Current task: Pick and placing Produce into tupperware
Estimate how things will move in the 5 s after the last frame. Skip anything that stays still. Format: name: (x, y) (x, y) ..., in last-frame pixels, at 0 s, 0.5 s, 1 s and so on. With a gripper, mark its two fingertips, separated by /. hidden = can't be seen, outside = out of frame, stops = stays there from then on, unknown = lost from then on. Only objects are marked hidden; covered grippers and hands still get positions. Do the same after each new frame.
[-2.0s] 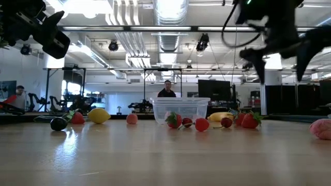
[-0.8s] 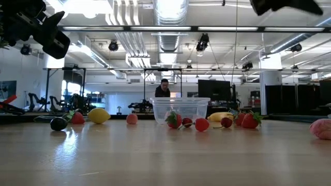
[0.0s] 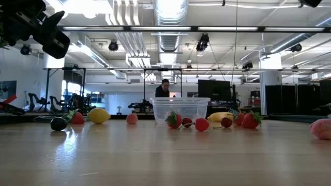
robot's right gripper: outside (297, 42)/outside (206, 4)/(230, 21) outside/(210, 11) (279, 61)/(300, 55) outside outside/(325, 92) outside/(324, 108) outside outside outside

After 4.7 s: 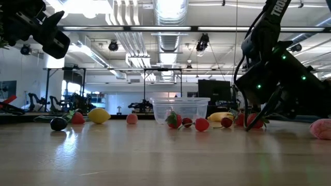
small red fruit: hidden hidden hidden (195, 85) (174, 116) (171, 117) (165, 117) (162, 117) stops
robot's right gripper: outside outside (268, 67)/(268, 76) (183, 81)/(188, 85) (171, 78)/(181, 83) (262, 64)/(258, 68) outside outside outside outside outside

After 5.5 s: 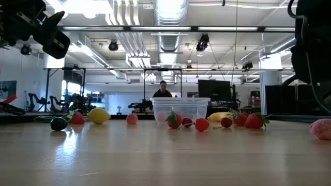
small pink peach: hidden (229, 58) (197, 85) (189, 117) (177, 117) stops
red berry: hidden hidden hidden hidden hidden hidden hidden hidden hidden (208, 76) (192, 110)
robot's right gripper: outside (264, 69)/(264, 72) (184, 88)/(189, 90) (196, 83)/(203, 83) (239, 96)/(242, 96) (247, 111)/(248, 109) (246, 120)/(247, 118) (240, 120)/(242, 118) (245, 121)/(246, 120) (215, 80)/(217, 84) (187, 94)/(192, 97)

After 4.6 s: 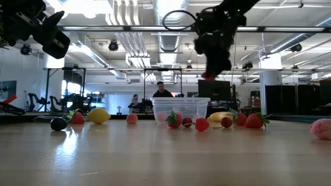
red berry: (208, 76) (189, 115) hidden hidden hidden hidden hidden hidden hidden hidden hidden
dark red cherry: hidden hidden hidden hidden hidden hidden (242, 109) (213, 87) (199, 95) (195, 116) (198, 118)
robot's right gripper: (207, 78)/(209, 81) (192, 95)/(196, 98) (231, 96)/(230, 98) (236, 112)/(230, 110) (242, 117)/(235, 116) (239, 121)/(236, 120) (245, 117)/(243, 117) (217, 86)/(216, 88) (189, 87)/(190, 89) (188, 74)/(192, 78) (189, 62)/(191, 68)

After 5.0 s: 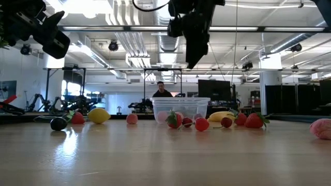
robot's right gripper: (189, 61)/(191, 67) outside/(156, 2) outside outside outside outside outside outside outside (198, 5)/(201, 25) (206, 85)/(216, 86)

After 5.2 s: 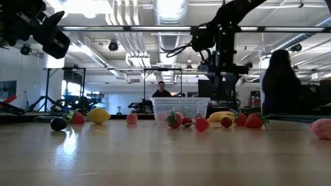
small pink peach: (178, 117) (178, 117) (178, 117) (178, 117) (178, 117) (178, 117) (178, 117) (176, 117) (172, 117) stops
dark red cherry: (198, 118) (198, 118) (198, 118) (198, 118) (198, 118) (198, 118) (198, 118) (192, 118) stops
small yellow banana: (221, 117) (221, 117) (221, 117) (221, 117) (222, 117) (222, 116) (202, 72) (179, 115) stops
robot's right gripper: (217, 96)/(227, 96) (216, 105)/(226, 104) (219, 115)/(229, 113) (215, 117)/(224, 116) (222, 121)/(230, 120) (223, 118)/(228, 118) (200, 74)/(205, 78) (180, 85)/(188, 90) (201, 86)/(213, 91) (192, 98)/(203, 103) (196, 111)/(209, 114)

